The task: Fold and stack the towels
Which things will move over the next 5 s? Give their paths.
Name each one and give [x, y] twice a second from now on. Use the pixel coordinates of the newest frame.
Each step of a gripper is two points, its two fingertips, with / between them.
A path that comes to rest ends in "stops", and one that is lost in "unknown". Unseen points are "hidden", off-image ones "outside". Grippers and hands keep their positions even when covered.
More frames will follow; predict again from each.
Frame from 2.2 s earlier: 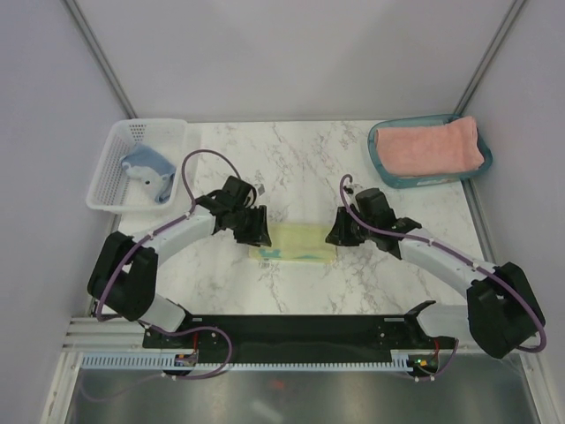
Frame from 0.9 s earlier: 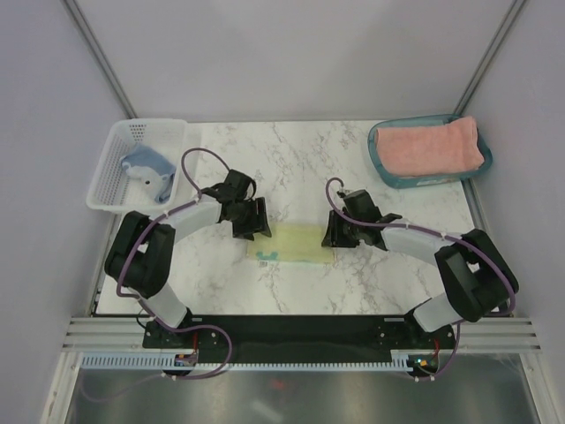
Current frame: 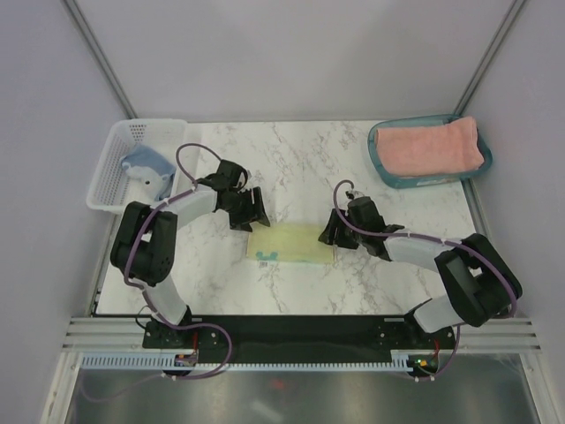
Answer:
yellow towel: [290, 243] [290, 243] [289, 243] [302, 216] [330, 186] [361, 155] [392, 143] [406, 145] [420, 148] stops
robot's left gripper: [253, 229]/[269, 224] [251, 230]/[267, 225] [249, 229]/[266, 223] [227, 198]/[251, 191] [225, 221]/[250, 215] [228, 222]/[252, 217] [231, 223]/[255, 217] [233, 224]/[257, 218] [235, 225]/[258, 219] [235, 224]/[258, 218] [231, 187]/[255, 182]
robot's right gripper: [320, 239]/[333, 241] [320, 240]/[329, 241] [323, 244]/[323, 244] [331, 200]/[331, 200] [356, 159]/[356, 159] [388, 141]/[388, 141] [425, 139]/[425, 139] [441, 138]/[441, 138] [452, 140]/[452, 140] [445, 136]/[461, 138] [398, 112]/[425, 117]

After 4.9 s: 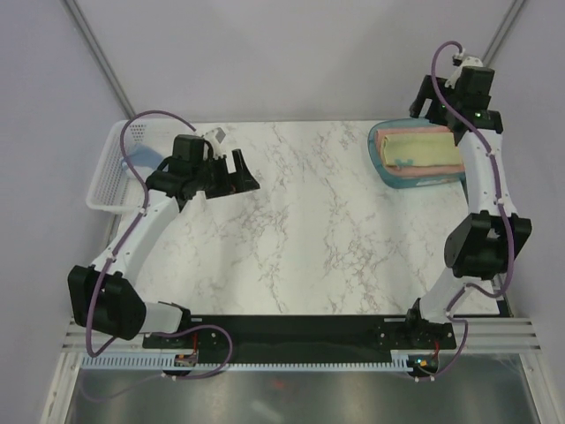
blue bear towel: [149, 171] [149, 171] [150, 172] [157, 152] [207, 116] [289, 183] [305, 231] [305, 231] [305, 231] [312, 224] [323, 214]
robot's left gripper: [234, 191]/[258, 186] [152, 167]/[179, 153] [130, 182]/[152, 170] [155, 177]/[155, 177] [184, 78]/[184, 78] [260, 218]/[265, 216] [264, 238]/[276, 236] [258, 260]/[272, 257] [262, 252]/[276, 250] [263, 257]/[277, 254] [282, 233]/[291, 234]
robot's right gripper: [412, 109]/[440, 115] [336, 176]/[359, 178] [327, 177]/[347, 178] [330, 175]/[350, 176] [343, 177]/[365, 176] [345, 199]/[368, 198] [340, 241]/[356, 243] [341, 241]/[351, 252] [342, 243]/[348, 257] [345, 246]/[345, 247] [338, 176]/[338, 176]

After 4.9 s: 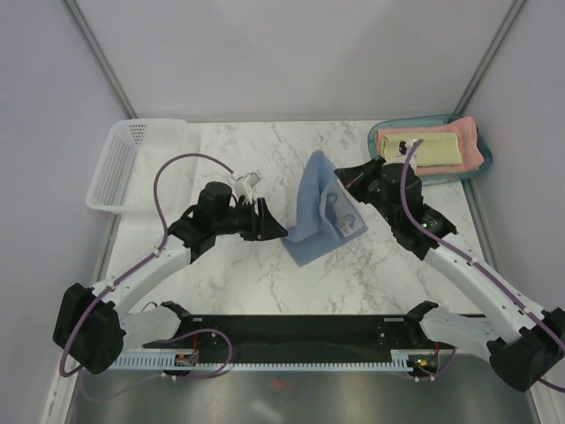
blue bear towel: [323, 212] [325, 228] [326, 229] [327, 220] [327, 221] [327, 221] [326, 221] [327, 222] [325, 198] [311, 193] [340, 223]
robot's left gripper: [277, 233]/[287, 233] [296, 241]/[308, 247] [298, 241]/[313, 246] [312, 237]/[327, 243] [298, 224]/[315, 234] [293, 224]/[311, 238] [300, 219]/[315, 234] [309, 235]/[312, 239] [303, 202]/[303, 202] [272, 147]/[272, 147] [304, 219]/[304, 219]
robot's right gripper: [337, 172]/[337, 172] [325, 200]/[325, 200] [313, 193]/[313, 193] [316, 174]/[316, 174] [321, 172]/[321, 172] [323, 172]/[323, 172] [327, 172]/[327, 172] [330, 173]/[330, 173] [348, 161]/[348, 161] [374, 122]/[374, 122] [395, 169]/[395, 169]

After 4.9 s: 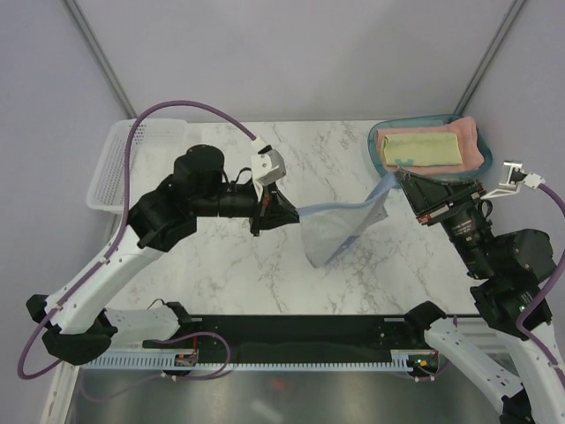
blue bear towel: [342, 223] [332, 226] [301, 215] [307, 193] [309, 195] [310, 203] [311, 207] [312, 211] [312, 214] stops
robot's left gripper: [303, 216]/[303, 216] [288, 174]/[288, 174] [276, 152]/[276, 152] [276, 125]/[276, 125] [272, 158]/[272, 158] [280, 166]/[280, 166] [275, 210]/[275, 210] [277, 224]/[277, 224] [275, 230]/[277, 233] [269, 222]/[279, 228] [273, 239]/[281, 238]
robot's right gripper: [397, 168]/[397, 168] [381, 140]/[381, 140] [330, 138]/[330, 138] [333, 109]/[333, 109] [337, 138]/[337, 138] [341, 165]/[341, 165] [346, 203]/[346, 203] [347, 217]/[347, 217] [349, 227]/[349, 227] [348, 234]/[348, 234] [348, 234]/[348, 234]

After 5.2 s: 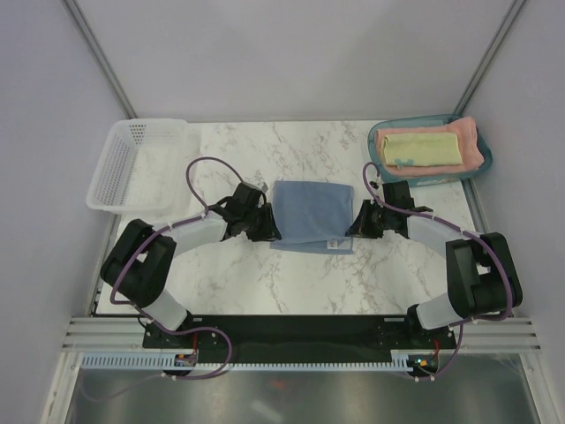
robot's right gripper: [347, 234]/[347, 234] [347, 233]/[347, 233] [347, 233]/[347, 233] [347, 233]/[347, 233] [347, 233]/[347, 233] [348, 230]/[353, 232] [351, 240]/[357, 243] [350, 239]/[355, 241] stops

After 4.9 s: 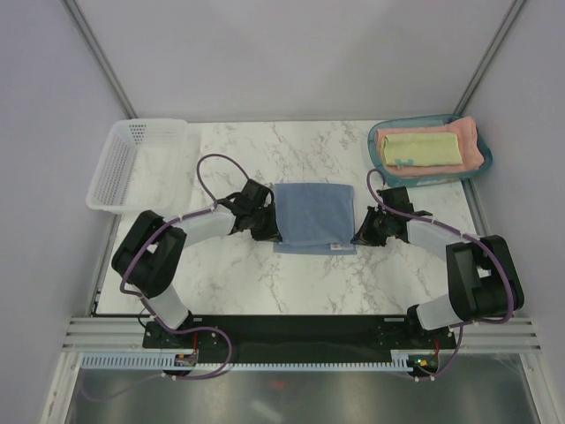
robot's left gripper: [281, 239]/[281, 239] [280, 236]/[280, 236] [277, 243]/[277, 243] [275, 255]/[275, 255] [270, 252]/[277, 251] [280, 197]/[287, 196] [275, 201]/[280, 200] [275, 197]/[280, 196] [276, 196]/[282, 196] [279, 185]/[286, 185] [278, 191]/[282, 191]
robot's right gripper: [352, 241]/[352, 241] [353, 234]/[353, 234] [356, 238]/[356, 238] [355, 254]/[355, 254] [357, 252]/[364, 254] [355, 202]/[355, 202] [348, 209]/[348, 209] [350, 213]/[350, 213] [353, 218]/[353, 218] [351, 198]/[351, 198] [354, 203]/[355, 203]

